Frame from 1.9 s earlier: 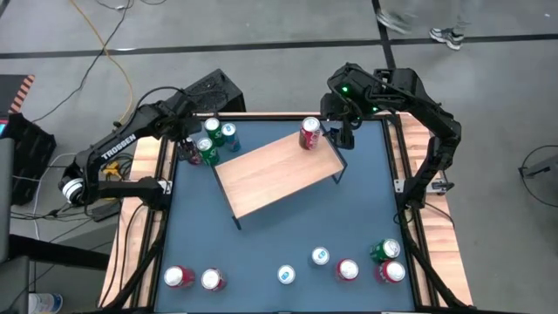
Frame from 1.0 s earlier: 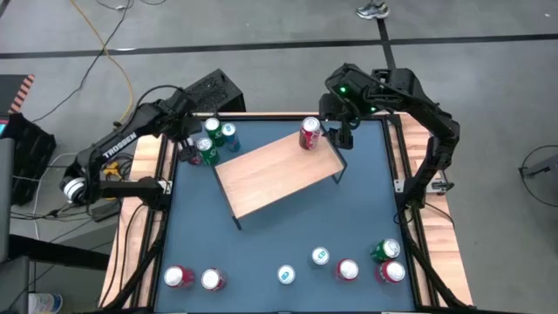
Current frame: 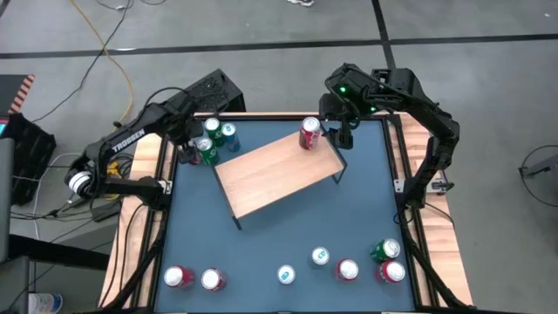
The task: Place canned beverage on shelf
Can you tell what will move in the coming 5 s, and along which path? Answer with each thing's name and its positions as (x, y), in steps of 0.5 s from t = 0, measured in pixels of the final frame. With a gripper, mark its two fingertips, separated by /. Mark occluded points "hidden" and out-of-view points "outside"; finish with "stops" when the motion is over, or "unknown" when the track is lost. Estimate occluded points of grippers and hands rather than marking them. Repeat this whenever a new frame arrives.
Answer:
red soda can: (191, 152) (191, 152) (190, 157) (189, 162) (190, 159) (191, 156) (196, 151) (214, 149) (244, 156) (265, 162) (270, 167)
robot's left gripper: (185, 140)/(190, 153) (185, 143)/(189, 155) (182, 146)/(187, 156) (184, 153)/(189, 163) (182, 160)/(187, 171) (187, 153)/(192, 164) (182, 138)/(188, 149) (202, 136)/(206, 149) (237, 143)/(237, 157) (262, 146)/(261, 160) (266, 146)/(262, 165)

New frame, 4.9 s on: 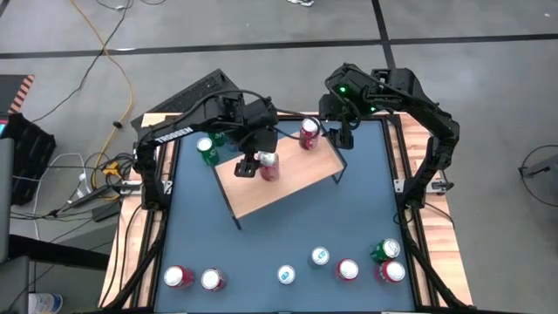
red soda can: (269, 167) (271, 167) (272, 167) (272, 167) (272, 167) (271, 166) (271, 165) (271, 164) (282, 164) (300, 166) (318, 174)
robot's left gripper: (265, 148)/(261, 166) (263, 148)/(259, 168) (237, 171)/(232, 194) (219, 185)/(211, 209) (218, 187)/(211, 212) (218, 189)/(209, 214) (217, 189)/(210, 214) (217, 189)/(210, 214) (217, 189)/(210, 213) (214, 195)/(206, 220) (211, 199)/(203, 225)
robot's right gripper: (322, 135)/(323, 112) (319, 147)/(315, 124) (286, 170)/(275, 148) (275, 172)/(263, 152) (273, 168)/(260, 148) (273, 170)/(261, 152) (271, 166)/(264, 152) (269, 165)/(266, 150) (282, 165)/(281, 150) (298, 158)/(298, 142) (308, 155)/(308, 139)

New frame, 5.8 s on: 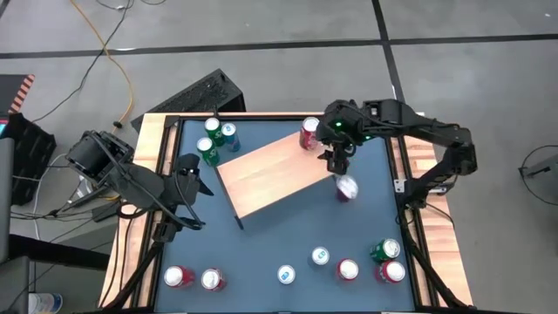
red soda can: (346, 188) (349, 194) (348, 197) (347, 198) (346, 198) (347, 199) (343, 204) (338, 211) stops
robot's left gripper: (213, 196)/(206, 223) (214, 193)/(207, 220) (215, 194)/(209, 220) (214, 196)/(208, 222) (215, 192)/(210, 218) (215, 191)/(210, 218) (217, 181)/(215, 208) (218, 173)/(218, 200) stops
robot's right gripper: (318, 157)/(319, 142) (350, 172)/(354, 156) (352, 195)/(356, 177) (348, 199)/(351, 181) (347, 202)/(350, 185) (348, 201)/(350, 187) (346, 201)/(349, 188) (348, 207)/(348, 198) (347, 223)/(338, 209) (343, 223)/(333, 211) (339, 227)/(330, 215)

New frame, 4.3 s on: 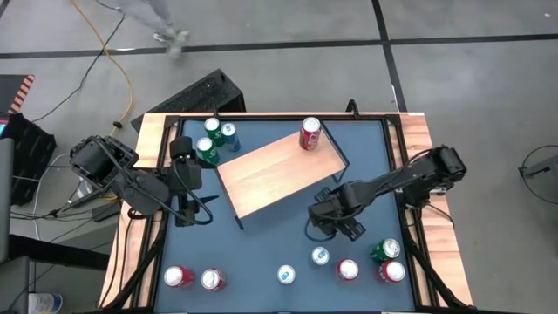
red soda can: (337, 213) (337, 213) (338, 213) (339, 217) (344, 221) (342, 223) (341, 195) (339, 168) (334, 159) (326, 161) (318, 162)
robot's right gripper: (340, 226)/(329, 213) (340, 226)/(329, 214) (339, 228)/(330, 216) (337, 231)/(330, 215) (333, 233)/(327, 218) (326, 231)/(324, 216) (326, 205)/(329, 189) (330, 161)/(343, 151) (316, 152)/(333, 145) (310, 150)/(326, 146) (301, 153)/(324, 145)

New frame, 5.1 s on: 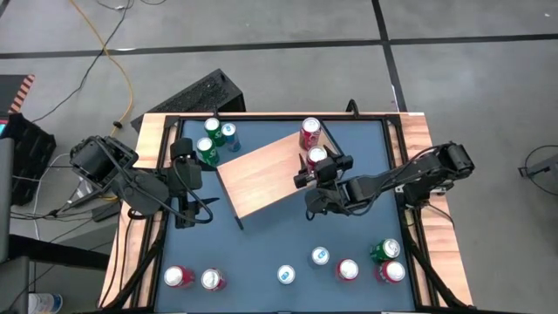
robot's right gripper: (301, 153)/(324, 145) (309, 165)/(327, 145) (321, 172)/(322, 145) (312, 170)/(311, 144) (313, 168)/(312, 145) (311, 162)/(313, 146) (315, 157)/(324, 142) (317, 152)/(330, 142) (316, 153)/(329, 143) (310, 159)/(324, 144) (316, 155)/(330, 139)

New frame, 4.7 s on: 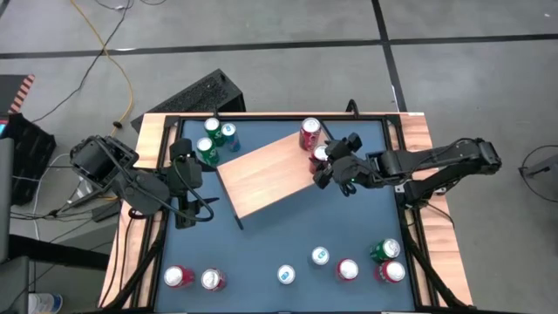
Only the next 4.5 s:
red soda can: (320, 160) (320, 160) (321, 160) (321, 160) (322, 160) (327, 156) (330, 154) (324, 157) stops
robot's right gripper: (310, 158)/(324, 143) (323, 159)/(336, 140) (331, 177)/(339, 158) (330, 168)/(335, 149) (321, 166)/(324, 148) (322, 163)/(327, 150) (327, 158)/(336, 148) (319, 163)/(329, 151) (316, 163)/(329, 148) (325, 170)/(335, 150)

